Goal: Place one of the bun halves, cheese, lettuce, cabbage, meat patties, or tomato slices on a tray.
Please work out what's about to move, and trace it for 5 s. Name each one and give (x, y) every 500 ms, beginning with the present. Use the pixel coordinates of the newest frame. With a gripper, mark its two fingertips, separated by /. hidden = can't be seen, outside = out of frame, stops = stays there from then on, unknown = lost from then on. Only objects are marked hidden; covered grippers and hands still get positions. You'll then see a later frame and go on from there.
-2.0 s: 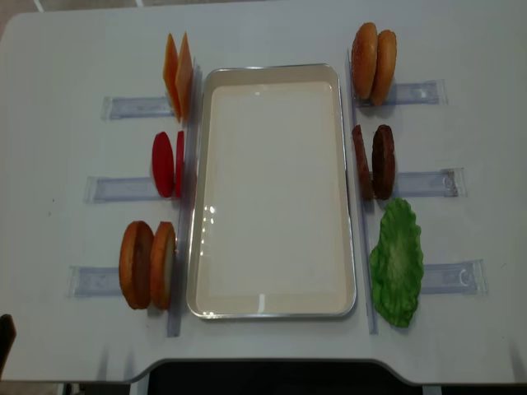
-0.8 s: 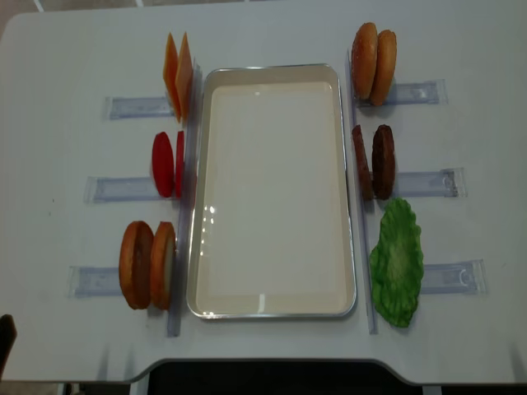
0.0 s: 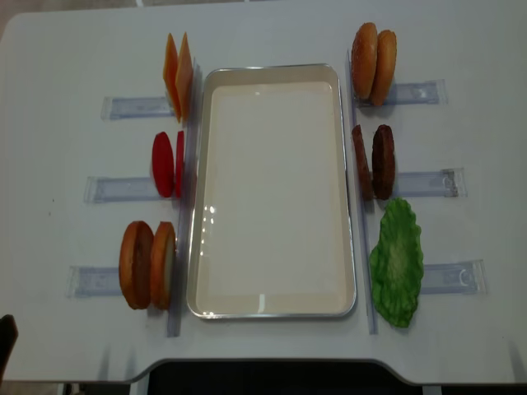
black robot gripper: (10, 316)/(0, 318) (3, 329)/(0, 330) (2, 288)/(0, 291) (24, 261)/(4, 266) (46, 234)/(7, 241) (87, 239)/(43, 245) (144, 254)/(96, 255) (159, 254)/(113, 251) (167, 256)/(122, 249) (169, 254)/(124, 244) (164, 246)/(118, 238)

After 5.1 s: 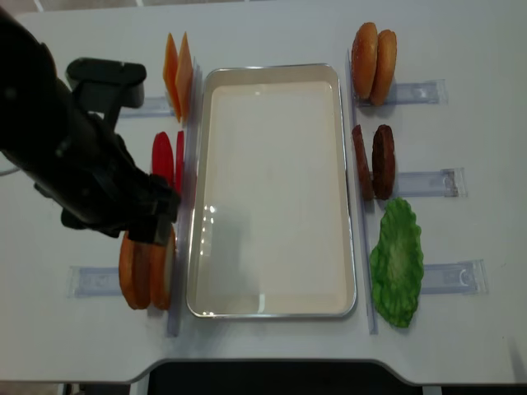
bun half with pale cut face: (163, 265) (163, 265) (163, 265) (163, 265) (163, 265) (163, 265) (163, 265) (161, 266) (156, 271) (158, 257) (195, 235)
black robot gripper: (162, 244)/(116, 236) (150, 256)/(103, 251) (162, 258)/(117, 254) (174, 261)/(130, 257) (184, 266)/(141, 262) (181, 270)/(138, 265) (177, 271)/(138, 266) (165, 273)/(146, 271) (157, 276)/(139, 272) (154, 263)/(137, 260) (190, 241)/(173, 240)

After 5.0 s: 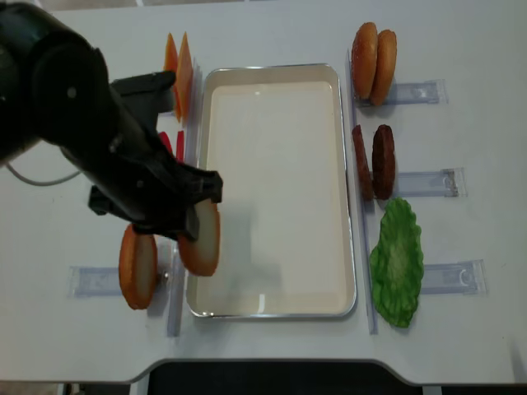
bun half with pale cut face: (198, 234) (261, 210) (273, 206) (279, 219) (279, 227) (276, 230) (270, 238) (268, 246) stops
black robot gripper: (193, 239)/(176, 239) (253, 220)/(239, 224) (265, 217)/(251, 221) (270, 229)/(256, 232) (269, 236)/(256, 239) (269, 240)/(250, 244) (263, 247)/(232, 255) (227, 250)/(190, 255) (171, 231)/(129, 228) (119, 195)/(75, 192) (63, 217)/(34, 216)

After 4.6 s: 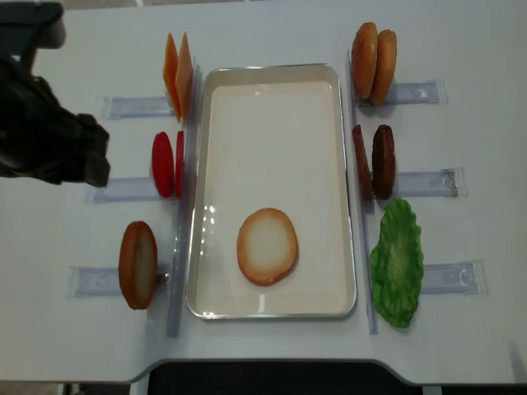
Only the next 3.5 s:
black robot gripper: (101, 186)/(57, 183) (48, 229)/(25, 229) (11, 274)/(0, 276) (24, 314)/(0, 317) (29, 314)/(0, 317) (22, 316)/(0, 318) (18, 318)/(0, 319) (18, 318)/(0, 319)

